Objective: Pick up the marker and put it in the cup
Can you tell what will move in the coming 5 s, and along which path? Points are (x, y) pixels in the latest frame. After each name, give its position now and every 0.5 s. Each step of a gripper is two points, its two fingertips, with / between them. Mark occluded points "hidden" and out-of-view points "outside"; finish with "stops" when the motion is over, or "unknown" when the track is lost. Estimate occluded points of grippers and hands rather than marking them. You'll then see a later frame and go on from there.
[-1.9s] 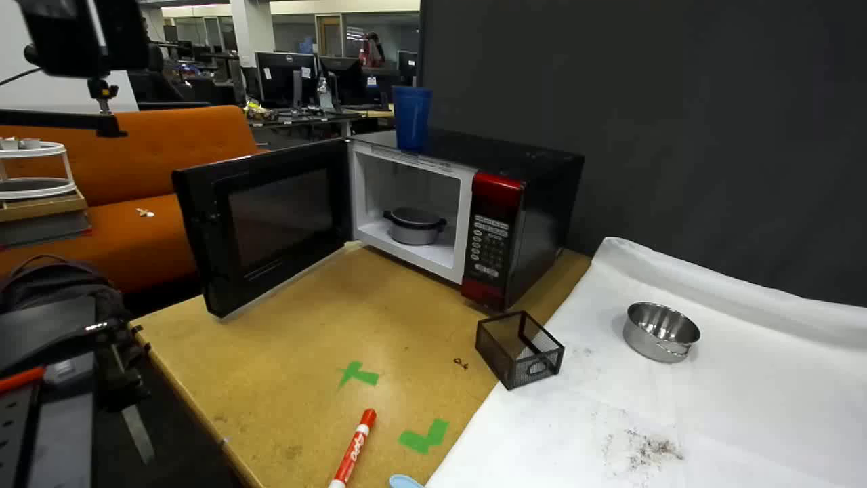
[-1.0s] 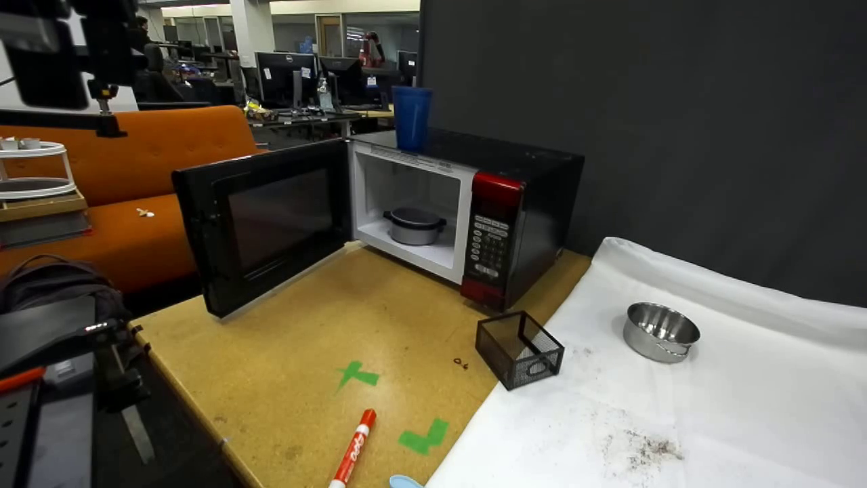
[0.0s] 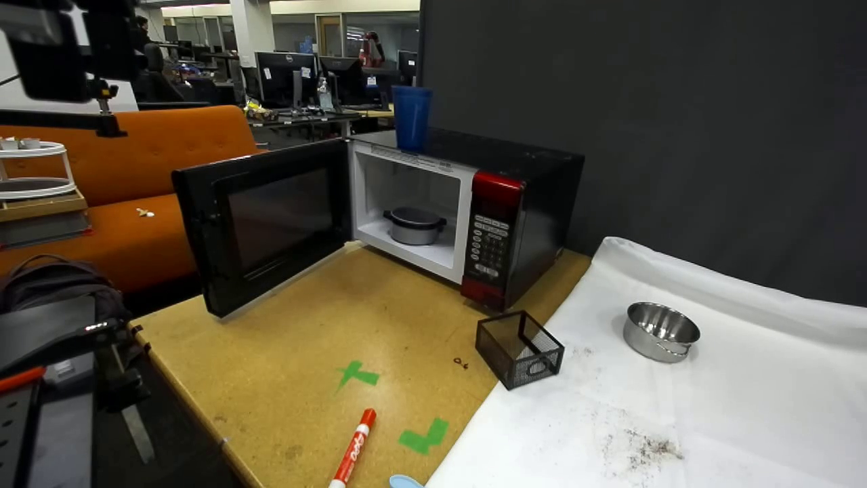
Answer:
gripper: (74, 93)/(122, 76) (151, 182)/(131, 153) (301, 292)/(217, 260) (357, 369)/(261, 359) (364, 379)/(269, 374) (363, 379)/(268, 374) (366, 394)/(275, 383) (363, 429)/(280, 416) (380, 453)/(303, 443) (376, 476)/(305, 464) (372, 482)/(324, 474)

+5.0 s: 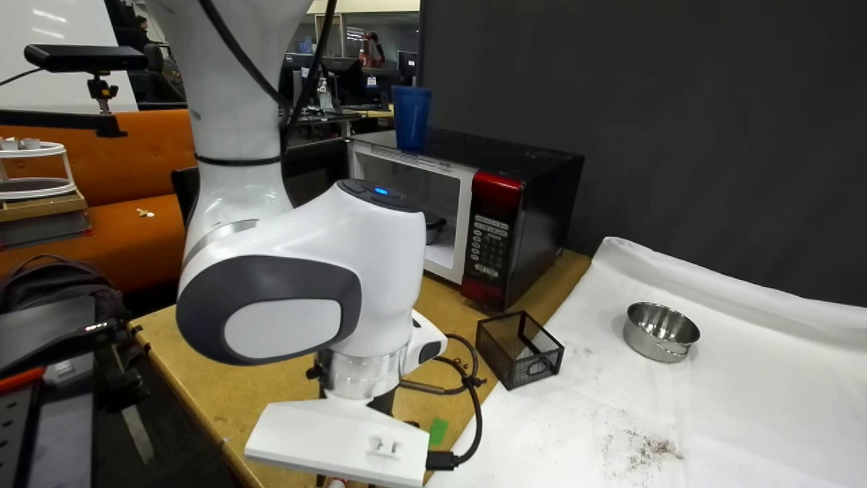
red marker: (351, 454) (357, 456) (360, 445) (368, 413) (393, 329) (412, 258) (398, 231) (394, 232) hidden hidden hidden
gripper: (372, 482)/(324, 474) (363, 480)/(348, 478) (361, 482)/(346, 481) (374, 437)/(357, 436) (400, 347)/(384, 348) (418, 274)/(401, 276) (394, 245)/(378, 246) (392, 247)/(375, 248) (402, 225)/(386, 226) (417, 153)/(402, 153) (390, 85)/(377, 86)

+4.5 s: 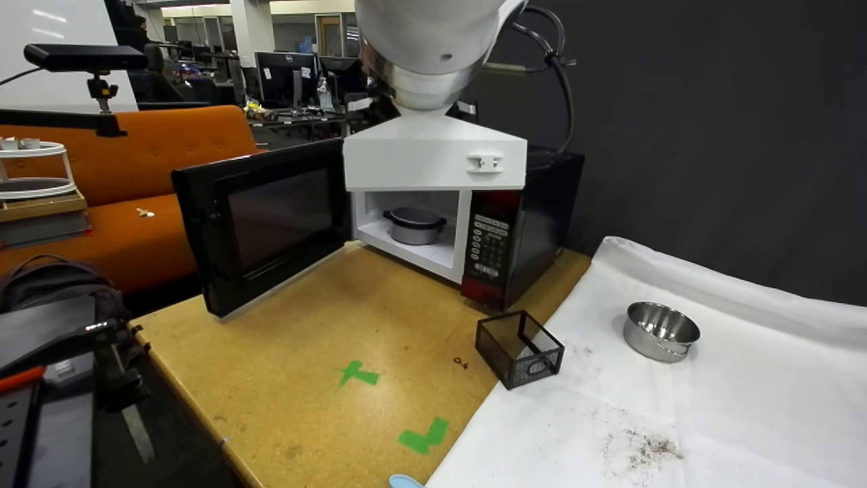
gripper: (415, 149)/(401, 149) (389, 81)/(376, 82) (392, 57)/(381, 58) (414, 70)/(404, 69) (405, 56)/(396, 56) (406, 54)/(396, 53) (405, 55)/(395, 55) (405, 55)/(395, 55) (404, 51)/(395, 51) (416, 59)/(407, 58) (427, 67)/(418, 67)

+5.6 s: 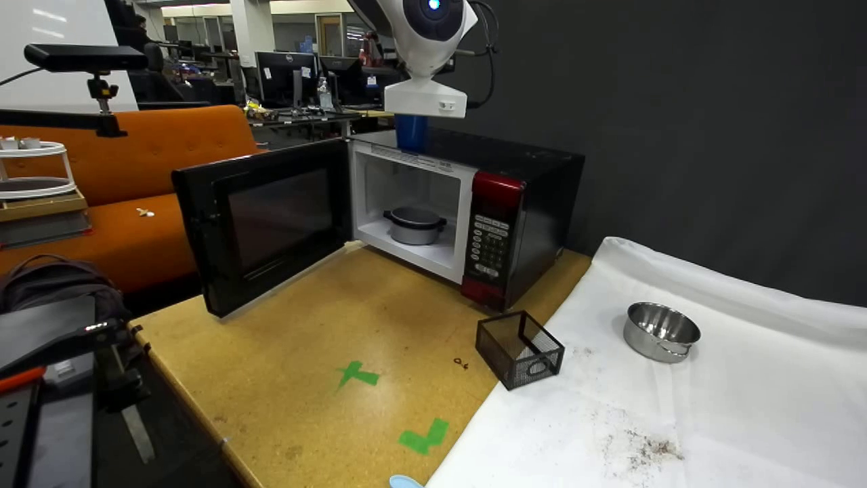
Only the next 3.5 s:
gripper: (422, 74)/(413, 73) (419, 85)/(400, 83) (430, 81)/(389, 78) (438, 44)/(394, 41) (453, 32)/(405, 31) outside outside (492, 15)/(426, 14)

